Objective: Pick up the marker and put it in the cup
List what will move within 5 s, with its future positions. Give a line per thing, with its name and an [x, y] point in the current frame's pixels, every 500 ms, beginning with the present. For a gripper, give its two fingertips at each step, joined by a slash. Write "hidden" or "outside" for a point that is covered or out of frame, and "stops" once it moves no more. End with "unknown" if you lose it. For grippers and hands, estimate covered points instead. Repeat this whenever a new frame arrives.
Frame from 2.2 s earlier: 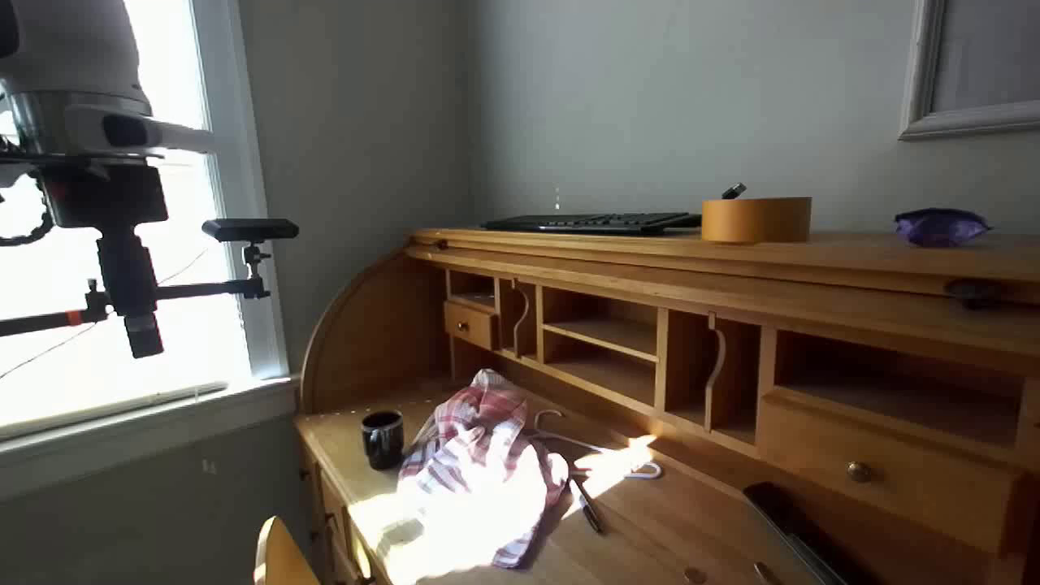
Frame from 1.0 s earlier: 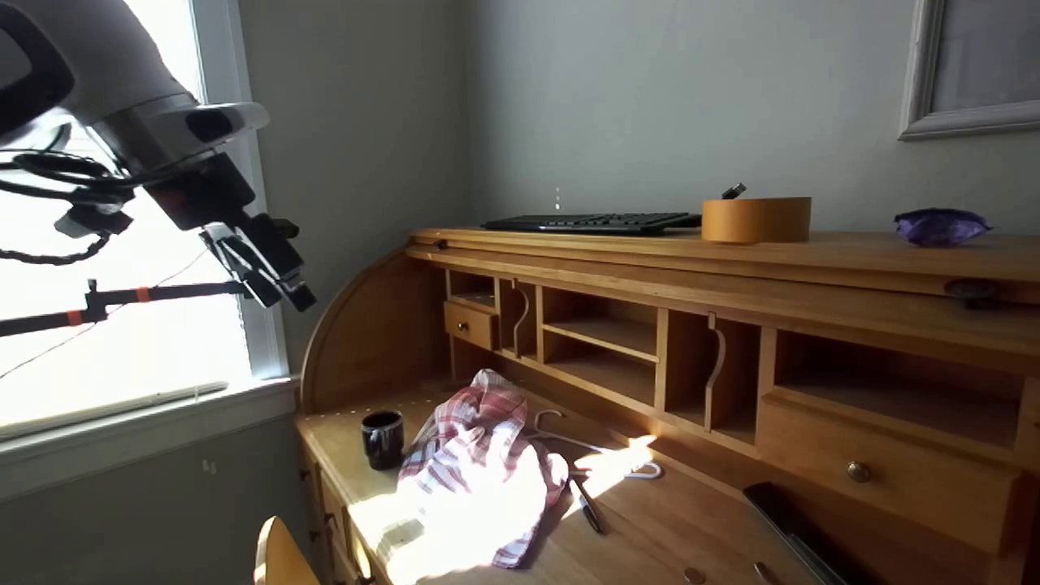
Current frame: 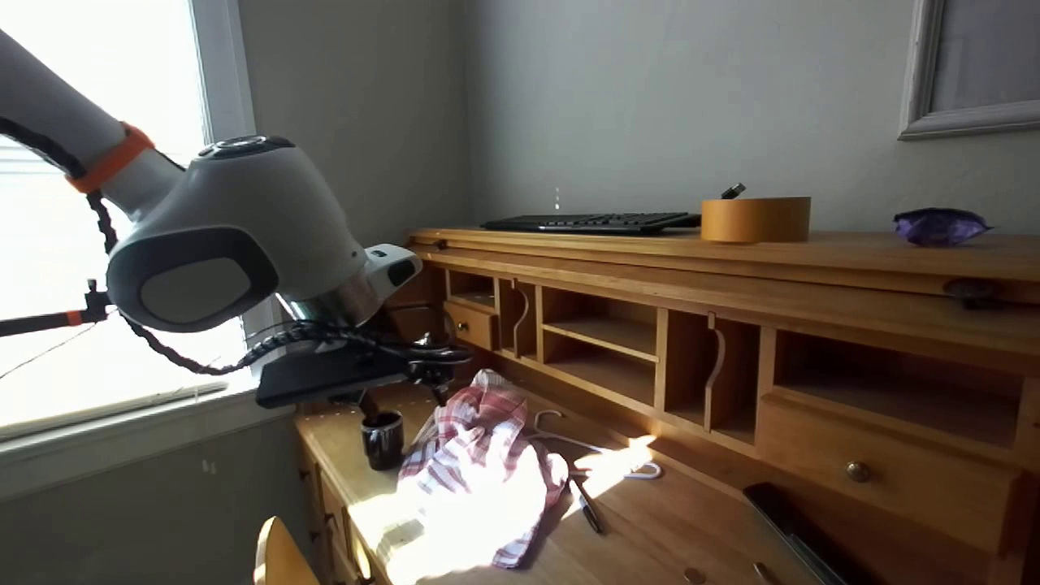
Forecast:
gripper: [442, 402]/[378, 415] [501, 404]/[435, 427] [500, 402]/[435, 427] [510, 412]/[445, 447] [522, 435]/[454, 474] [546, 450]/[477, 488] [583, 474]/[520, 500] [598, 477]/[538, 501] [587, 468]/[530, 491] [596, 481]/[541, 503] [603, 495]/[549, 516]

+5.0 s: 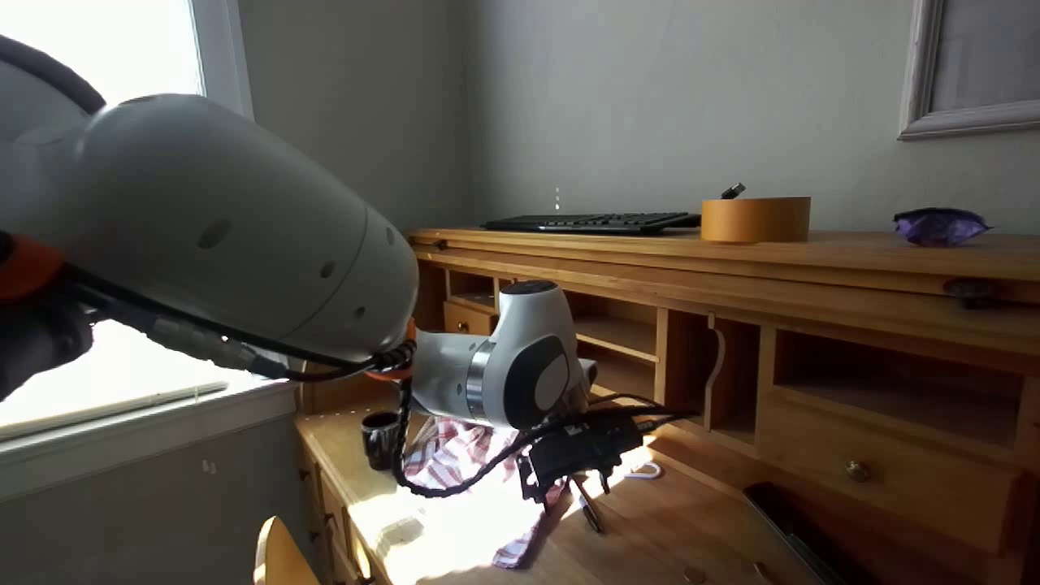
black and grey marker: [585, 505] [585, 505] [585, 505] [590, 499] [596, 493] [570, 470] [524, 435] [478, 400] [431, 339] [401, 336] [380, 352]
gripper: [603, 495]/[549, 516] [608, 509]/[555, 526] [607, 520]/[566, 532] [593, 522]/[574, 526] [590, 516]/[581, 518] [620, 516]/[610, 521] [578, 475]/[568, 482] [498, 418]/[489, 426] [447, 342]/[441, 350] [426, 328]/[422, 335] [397, 349]/[393, 356]

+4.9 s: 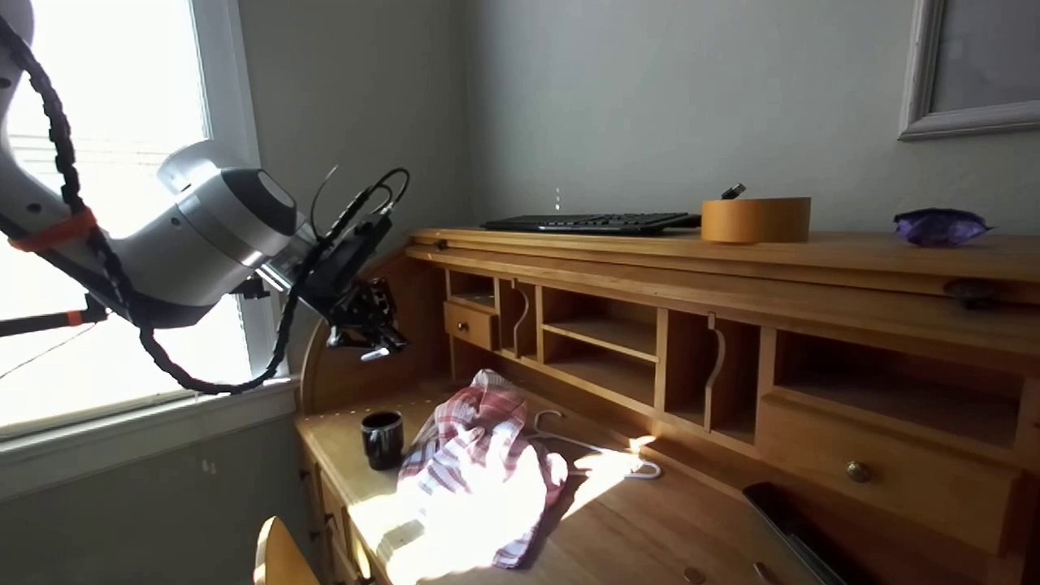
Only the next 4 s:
black and grey marker: [382, 351] [370, 355] [358, 360] [359, 369] [372, 375] [383, 378] [414, 382] stops
gripper: [403, 344]/[399, 351] [384, 356]/[382, 363] [377, 340]/[377, 346] [373, 348]/[373, 354] [384, 356]/[386, 362] [379, 361]/[381, 366] [420, 363]/[422, 369] stops

